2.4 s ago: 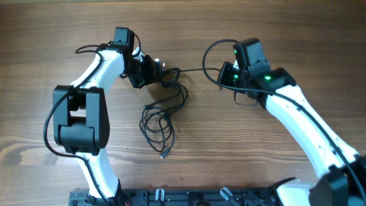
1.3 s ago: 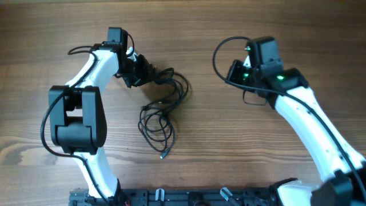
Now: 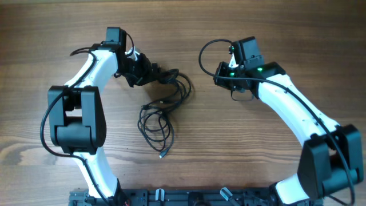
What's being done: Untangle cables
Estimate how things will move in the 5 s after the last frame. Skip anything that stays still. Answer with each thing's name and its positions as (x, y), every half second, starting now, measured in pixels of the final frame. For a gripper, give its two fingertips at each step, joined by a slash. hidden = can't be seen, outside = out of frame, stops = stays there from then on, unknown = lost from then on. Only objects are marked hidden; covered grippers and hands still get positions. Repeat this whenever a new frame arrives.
tangled black cables: (164, 109) (164, 108) (164, 108) (164, 107) (164, 107) (164, 106) (164, 105) (165, 103) stops
robot's left gripper: (156, 79)/(159, 75) (157, 77)/(158, 76) (157, 78)/(158, 76) (158, 79)/(162, 74) (161, 78)/(163, 75) (161, 78)/(161, 77) (149, 76)/(149, 76) (148, 77)/(149, 77) (146, 77)/(146, 77) stops
robot's right gripper: (213, 78)/(216, 79) (188, 84)/(194, 87) (188, 90)/(188, 90) (191, 90)/(191, 90) (190, 90)/(191, 90) (193, 91)/(193, 91) (209, 73)/(209, 73) (230, 75)/(230, 75) (249, 80)/(249, 80) (254, 79)/(254, 79) (251, 76)/(251, 76)

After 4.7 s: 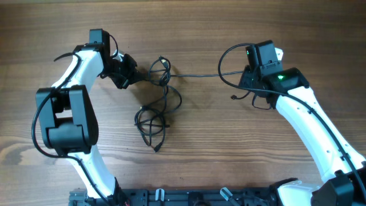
robot's right gripper: (254, 79)/(254, 79) (248, 75)/(248, 75) (247, 74)/(248, 75) (247, 74)/(248, 75) (245, 74)/(248, 74) (237, 70)/(253, 76) (219, 70)/(233, 77) (180, 75)/(191, 79) (168, 81)/(173, 82) (164, 84)/(169, 85) (166, 79)/(172, 80)

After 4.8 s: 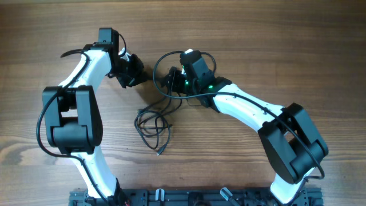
tangled black cables: (165, 103) (165, 103) (168, 102) (170, 105) (172, 108) (173, 109) (173, 109) (172, 107) (172, 107) (171, 106) (169, 106)
robot's left gripper: (147, 79)/(150, 77) (147, 79)/(150, 77) (147, 79)/(150, 77) (147, 79)/(150, 77) (144, 79)/(147, 76) (148, 92)/(154, 78) (150, 101)/(157, 84) (155, 95)/(162, 78) (158, 91)/(163, 78) (162, 89)/(165, 80) (163, 80)/(163, 80)
robot's right gripper: (164, 80)/(172, 81) (166, 79)/(172, 80) (167, 79)/(168, 79) (160, 70)/(160, 70) (169, 80)/(169, 80) (169, 79)/(169, 79) (169, 79)/(169, 79) (167, 77)/(167, 77) stops

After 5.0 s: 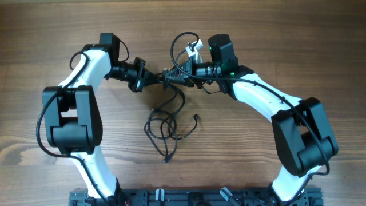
robot's left gripper: (163, 80)/(163, 80) (160, 75)/(160, 75) (147, 79)/(147, 79) (136, 81)/(138, 79) (132, 82)/(136, 78) (120, 90)/(135, 73) (116, 91)/(132, 71) (116, 89)/(132, 70) stops
robot's right gripper: (167, 77)/(167, 77) (165, 82)/(165, 82) (168, 78)/(168, 78) (188, 70)/(189, 70) (201, 73)/(204, 75) (208, 75)/(227, 88) stops

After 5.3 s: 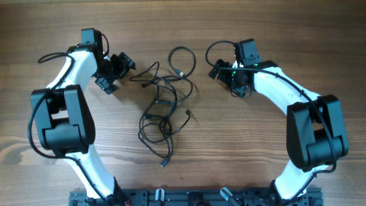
tangled black cables: (166, 102) (166, 102) (161, 102) (157, 101) (155, 100) (155, 100) (154, 101) (157, 92) (162, 78) stops
robot's left gripper: (119, 87)/(135, 69) (138, 80)/(159, 65) (157, 87)/(161, 86) (150, 75)/(150, 75) (150, 75)/(150, 75) (149, 75)/(150, 75) (149, 75)/(150, 75) (149, 76)/(152, 74) (131, 82)/(153, 69) (112, 86)/(131, 69) (111, 87)/(129, 69)
robot's right gripper: (210, 74)/(229, 87) (210, 74)/(229, 87) (209, 70)/(228, 85) (201, 73)/(216, 91) (178, 89)/(190, 98) (167, 88)/(177, 96) (177, 94)/(178, 94) (193, 63)/(194, 63) (222, 60)/(222, 60) (244, 34)/(245, 34) (333, 22)/(333, 22)

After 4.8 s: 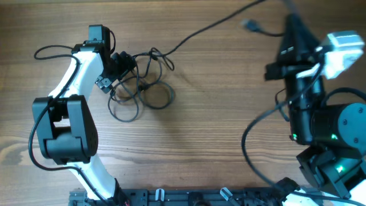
tangled black cables: (157, 72) (165, 83) (165, 88) (165, 89) (166, 90) (170, 92) (173, 94) (177, 96) stops
robot's left gripper: (113, 86)/(132, 69) (100, 90)/(117, 71) (103, 89)/(120, 70) (103, 89)/(121, 70) (103, 89)/(121, 70) (103, 89)/(121, 70) (103, 89)/(121, 70) (105, 88)/(122, 71) (117, 70)/(139, 55) (161, 71)/(183, 58) (181, 64)/(182, 64)
robot's right gripper: (293, 15)/(294, 15) outside (302, 43)/(302, 43) (237, 64)/(238, 64) (208, 82)/(212, 81) (203, 98)/(211, 93) (199, 108)/(207, 100) (194, 109)/(208, 91) (195, 107)/(210, 89) (198, 108)/(214, 90) (198, 108)/(214, 91)

